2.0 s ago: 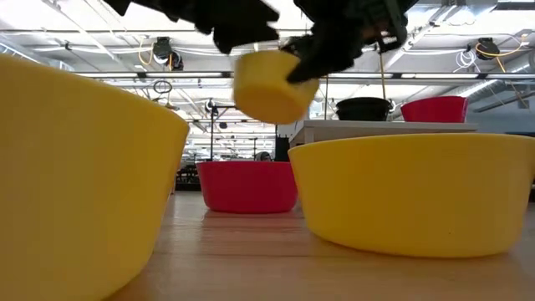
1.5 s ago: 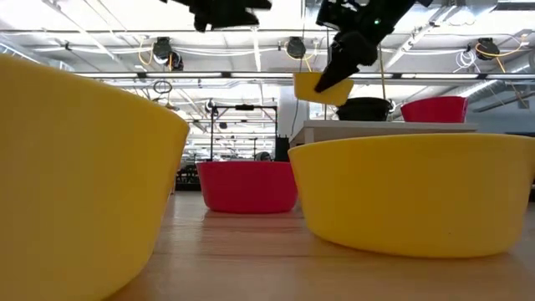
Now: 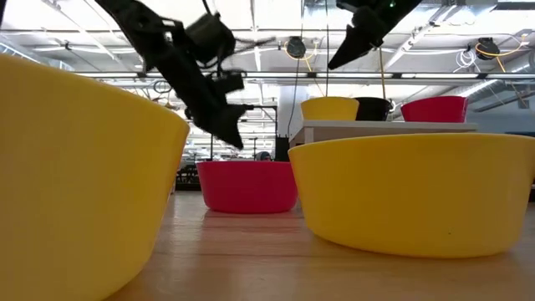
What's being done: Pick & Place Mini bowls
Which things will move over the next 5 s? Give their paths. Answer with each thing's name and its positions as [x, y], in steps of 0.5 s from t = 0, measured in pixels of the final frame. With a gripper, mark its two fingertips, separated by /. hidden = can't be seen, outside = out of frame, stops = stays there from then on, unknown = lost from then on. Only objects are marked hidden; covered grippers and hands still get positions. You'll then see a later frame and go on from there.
red mini bowl: hidden hidden hidden [253, 120] [261, 109] [271, 96] [281, 83] [309, 78] [341, 74] [389, 51] [425, 67]
robot's left gripper: [233, 142]/[243, 146] [233, 173]/[242, 179] [236, 184]/[236, 185] [261, 117]/[261, 117] [269, 67]/[269, 67] [266, 56]/[265, 55] [272, 44]/[270, 41] [277, 38]/[274, 34] [296, 17]/outside [294, 32]/[293, 9] [292, 45]/[293, 30]
robot's right gripper: [332, 65]/[334, 65] [332, 62]/[333, 63] [329, 59]/[331, 60] [324, 45]/[321, 49] [326, 42]/[309, 54] [316, 42]/[295, 59] [314, 48]/[309, 52] [313, 50]/[313, 50] [345, 55]/[345, 55] [384, 38]/[384, 38] [422, 63]/[422, 63]

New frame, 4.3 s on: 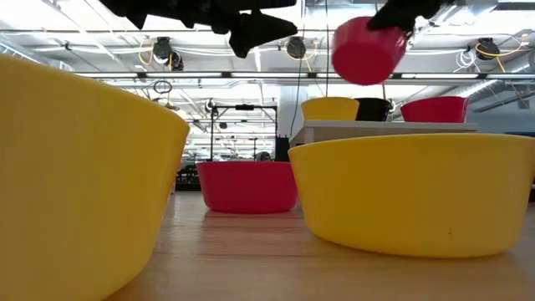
red mini bowl: [369, 51] [418, 51] [435, 90] [428, 98] [427, 106] stops
red mini bowl: [249, 186] [249, 186] [249, 186] [249, 186] [249, 186] [249, 186] [245, 186] [234, 176] [257, 125] [272, 97] [277, 84]
robot's left gripper: [295, 26]/outside [293, 37]/[293, 21] [290, 52]/[292, 37] [286, 62]/[288, 49] [279, 78]/[280, 64] [228, 122]/[211, 109] [212, 181]/[188, 175] [209, 184]/[208, 185] [254, 106]/[253, 105] [262, 70]/[261, 69] [259, 58]/[259, 57]
robot's right gripper: [369, 27]/[369, 27] [408, 40]/[408, 40] [420, 87]/[420, 87] [413, 94]/[413, 94] [410, 86]/[411, 86] [387, 59]/[386, 63] [383, 57]/[381, 61] [374, 51]/[373, 55] [354, 58]/[346, 65] [332, 72]/[315, 80] [330, 48]/[306, 61]

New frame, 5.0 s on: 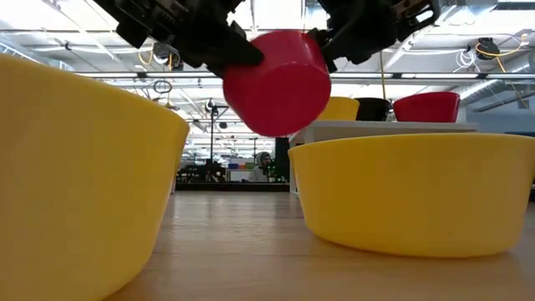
red mini bowl: [277, 84] [286, 84] [318, 94] [356, 92] [393, 90] [424, 90] [426, 100] stops
robot's left gripper: [259, 58]/[259, 57] [265, 56]/[263, 54] [291, 28]/[281, 9] [296, 40]/[285, 14] [290, 68]/[286, 54] [283, 81]/[281, 65] [269, 97]/[266, 80] [109, 138]/[108, 115] [36, 150]/[41, 136] [41, 155]/[45, 153] [49, 153]/[55, 155]
robot's right gripper: [330, 48]/[306, 61] [324, 48]/[321, 50] [340, 68]/[340, 68] [377, 49]/[377, 49] [415, 61]/[415, 61] [410, 84]/[410, 84] [410, 86]/[411, 86] [396, 67]/[399, 67] [387, 60]/[391, 60] stops

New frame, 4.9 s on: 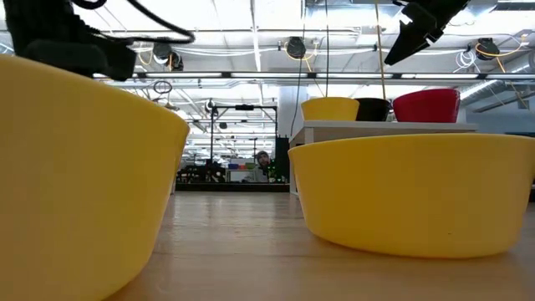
robot's left gripper: [67, 153]/[72, 153] [18, 152]/[26, 155] outside outside outside outside outside [154, 146]/[154, 146] [248, 131]/[248, 131] [296, 156]/[296, 156] [306, 159]/[306, 159]
robot's right gripper: [387, 60]/[390, 60] [387, 60]/[390, 60] [386, 58]/[389, 59] [386, 59]/[389, 59] [386, 59]/[389, 59] [387, 60]/[390, 60] [387, 60]/[390, 60] [377, 60]/[380, 60] [361, 75]/[359, 76] [367, 71]/[363, 74] [371, 103]/[366, 105]

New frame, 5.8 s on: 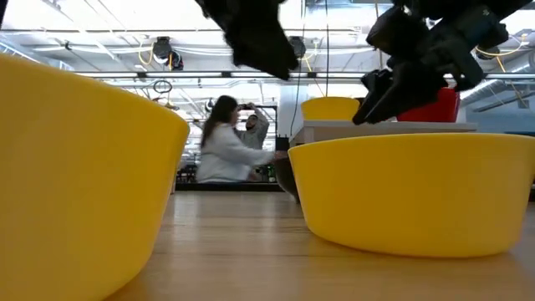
black mini bowl: [316, 181] [316, 181] [318, 180] [323, 145] [342, 54] [371, 57] [366, 91] [364, 99] [365, 101] stops
robot's left gripper: [290, 77]/[296, 67] [258, 16]/outside [258, 6]/outside outside outside [262, 1]/outside [255, 10]/outside [252, 13]/outside [203, 37]/[205, 18] outside outside
robot's right gripper: [367, 114]/[357, 115] [352, 158]/[338, 154] [340, 174]/[333, 170] [336, 142]/[336, 142] [344, 48]/[344, 48] [363, 53]/[363, 53] [357, 90]/[358, 90] [356, 92]/[357, 91] [356, 78]/[359, 77] [351, 56]/[354, 55] [348, 52]/[351, 51]

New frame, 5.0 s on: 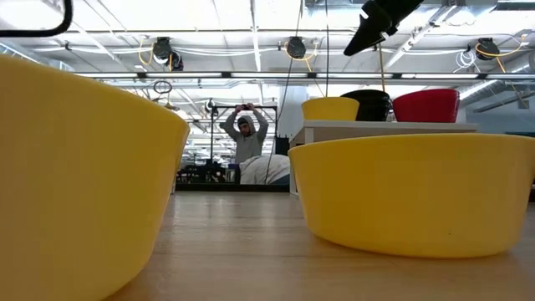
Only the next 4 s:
yellow mini bowl: hidden hidden hidden hidden [229, 149] [249, 174] [255, 186] stops
robot's left gripper: outside outside outside [187, 153]/[187, 153] [222, 155]/[222, 155] [243, 174]/[244, 174] [241, 176]/[242, 175] [243, 106]/[244, 104] [209, 56]/[210, 53]
robot's right gripper: [348, 52]/[351, 51] [348, 52]/[351, 51] [348, 51]/[350, 51] [344, 54]/[343, 56] [335, 60]/[333, 62] [347, 73]/[344, 76] [349, 76]/[345, 78] [347, 74]/[344, 77] [338, 85]/[332, 86]

